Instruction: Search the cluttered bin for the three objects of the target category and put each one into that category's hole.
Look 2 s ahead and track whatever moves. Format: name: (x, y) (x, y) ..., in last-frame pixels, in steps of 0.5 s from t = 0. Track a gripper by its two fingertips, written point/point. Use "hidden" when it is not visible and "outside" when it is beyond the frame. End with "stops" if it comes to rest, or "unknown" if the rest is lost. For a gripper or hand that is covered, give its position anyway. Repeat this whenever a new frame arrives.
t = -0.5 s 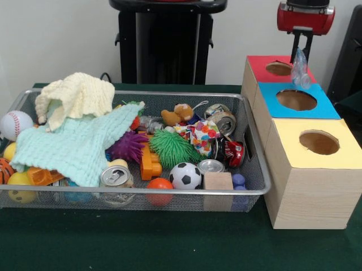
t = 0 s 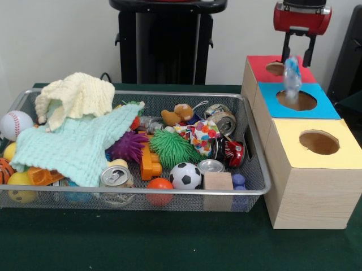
gripper: (298, 65)/(285, 63) (302, 63)/(283, 60) (302, 63)/(282, 60) (287, 67)/(266, 64) (253, 72)/(253, 72)

